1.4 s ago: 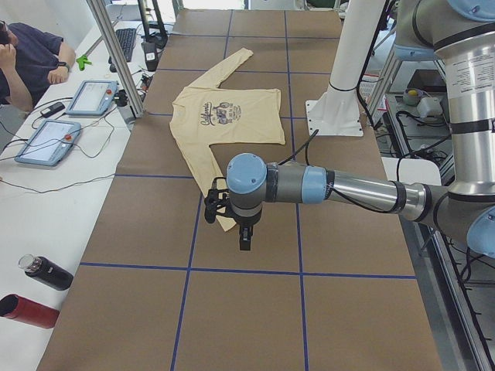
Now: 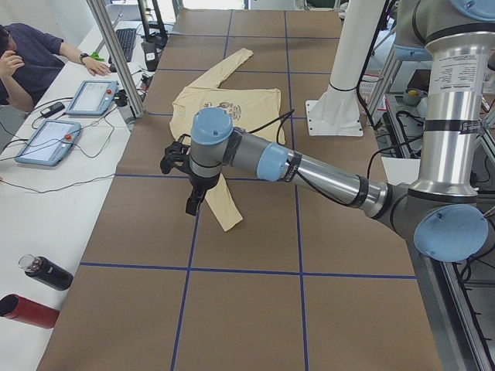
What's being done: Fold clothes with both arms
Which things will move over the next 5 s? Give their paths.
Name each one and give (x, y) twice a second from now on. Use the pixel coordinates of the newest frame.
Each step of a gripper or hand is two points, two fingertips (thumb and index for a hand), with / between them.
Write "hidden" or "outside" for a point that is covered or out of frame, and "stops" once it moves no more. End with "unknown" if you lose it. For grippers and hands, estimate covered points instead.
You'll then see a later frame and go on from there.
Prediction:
human hand on the left: (15, 54)/(22, 58) (35, 61)/(40, 65) (54, 67)/(58, 71) (67, 72)/(70, 76) (67, 72)/(70, 76) (66, 72)/(70, 76) (66, 71)/(71, 76) (66, 70)/(71, 75) (64, 69)/(68, 73) stops
human hand on the right: (92, 73)/(104, 75) (82, 72)/(92, 74) (73, 71)/(80, 74) (66, 70)/(72, 74) (67, 70)/(73, 75) stops
robot's left gripper: (194, 213)/(206, 188) (172, 218)/(187, 195) stops
robot's right gripper: (254, 0)/outside (247, 12)/(244, 6) (243, 29)/(241, 24) (241, 46)/(241, 42) (245, 52)/(246, 47) (247, 54)/(248, 49) (247, 55)/(248, 51) (248, 53)/(248, 53) (248, 48)/(248, 48) (233, 48)/(233, 48) (216, 52)/(216, 52)

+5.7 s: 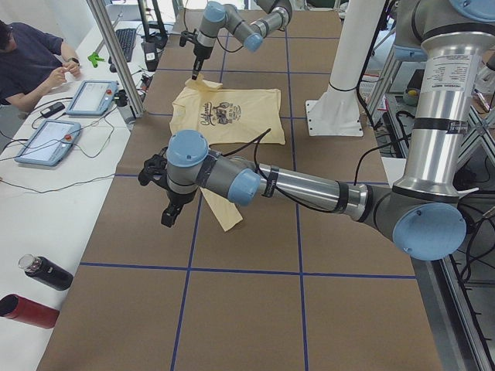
human hand on the right: (68, 70)/(76, 76) (74, 71)/(83, 76) (80, 73)/(89, 76) (86, 75)/(96, 77) (67, 72)/(73, 77) (66, 71)/(72, 77) (67, 70)/(72, 76) (69, 71)/(73, 79) (70, 74)/(75, 78) (73, 74)/(78, 77) (76, 74)/(82, 76)
robot's left gripper: (171, 222)/(186, 198) (171, 222)/(186, 198) (171, 222)/(186, 198) (171, 222)/(186, 198) (172, 220)/(187, 197) (182, 208)/(198, 187) (201, 217)/(213, 197) (213, 229)/(222, 209) (222, 231)/(228, 211) (229, 229)/(232, 211) (229, 227)/(232, 211)
robot's right gripper: (194, 80)/(194, 79) (194, 108)/(194, 108) (201, 121)/(201, 120) (199, 125)/(200, 118) (197, 124)/(200, 112) (197, 96)/(199, 84) (205, 60)/(204, 50) (218, 30)/(214, 22) (227, 17)/(223, 10) stops

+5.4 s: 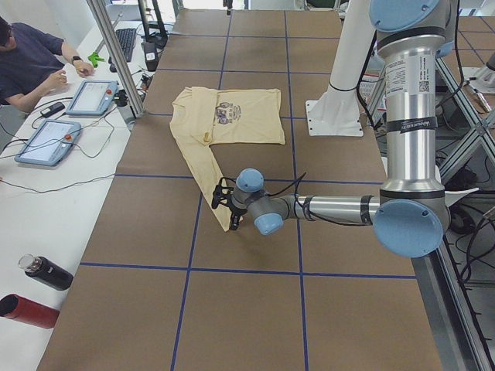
pale yellow long-sleeve shirt: (218, 133) (218, 133) (218, 133) (218, 130) (219, 127) (220, 123) (222, 120) (223, 118) stops
human hand on the right: (79, 73)/(85, 76) (66, 72)/(72, 79) (68, 69)/(75, 74) (67, 71)/(72, 76) (66, 73)/(71, 77) (67, 72)/(72, 76) (68, 72)/(73, 76) (68, 73)/(73, 77) (67, 73)/(72, 78) (65, 72)/(69, 76) (63, 70)/(67, 75)
robot's left gripper: (231, 226)/(235, 211) (233, 225)/(236, 211) (234, 218)/(235, 216) (233, 209)/(233, 208) (218, 168)/(218, 167) (208, 124)/(208, 123) (194, 94)/(194, 94) (203, 81)/(203, 80) (209, 82)/(209, 82) (208, 75)/(208, 75) (210, 74)/(206, 65)

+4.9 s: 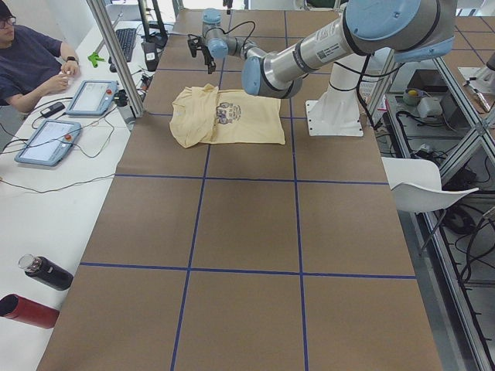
robot's left gripper: (209, 73)/(207, 67) (210, 74)/(207, 61) (217, 84)/(217, 70) (230, 110)/(232, 95) (247, 123)/(250, 106) (263, 135)/(265, 120) (276, 143)/(277, 128) (278, 145)/(279, 134) (278, 145)/(279, 135) stops
robot's right gripper: (228, 14)/(224, 8) (227, 14)/(223, 8) (228, 23)/(227, 16) (242, 43)/(241, 35) (260, 63)/(259, 54) (272, 74)/(270, 66) (273, 76)/(272, 67) stops

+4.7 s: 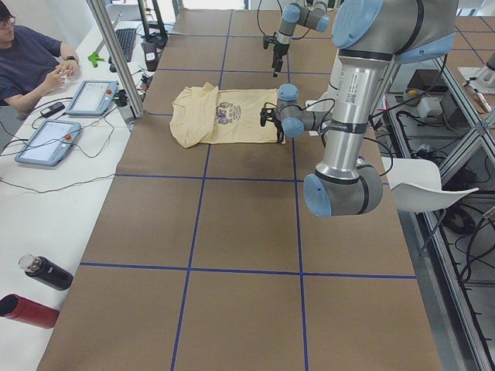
robot's left gripper: (278, 142)/(279, 138) (278, 143)/(279, 139) (279, 141)/(279, 140) (280, 138)/(280, 138) (281, 136)/(281, 136) (281, 133)/(281, 132) (280, 130)/(280, 130) (280, 127)/(280, 127) stops
robot's right gripper: (274, 77)/(273, 68) (274, 78)/(273, 69) (275, 78)/(273, 69) (275, 80)/(274, 71) (274, 82)/(272, 73) (273, 85)/(272, 77) (276, 90)/(276, 84) (279, 93)/(278, 88) stops

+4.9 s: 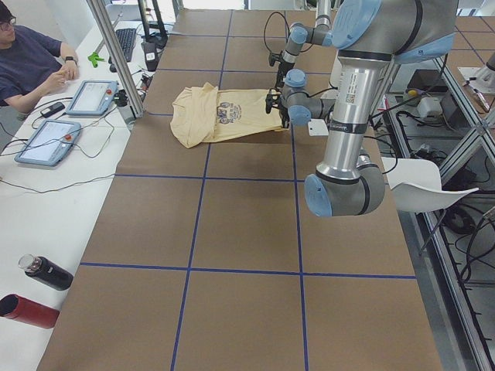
pale yellow long-sleeve shirt: (225, 114) (225, 113) (226, 113) (229, 112) (242, 111) (263, 112) (260, 115) (256, 116) (252, 117) stops
robot's left gripper: (283, 127)/(283, 127) (283, 127)/(283, 127) (283, 126)/(283, 126) (286, 121)/(286, 121) (301, 106)/(301, 106) (320, 95)/(320, 95) (302, 107)/(302, 107) (274, 110)/(274, 110) (254, 109)/(254, 109) (240, 122)/(240, 122) (231, 130)/(231, 130)
robot's right gripper: (276, 91)/(276, 89) (275, 91)/(275, 89) (275, 90)/(275, 90) (277, 83)/(277, 83) (295, 66)/(294, 65) (306, 56)/(306, 56) (284, 65)/(284, 65) (259, 72)/(259, 72) (247, 74)/(247, 74) (241, 81)/(241, 81) (237, 81)/(237, 81)

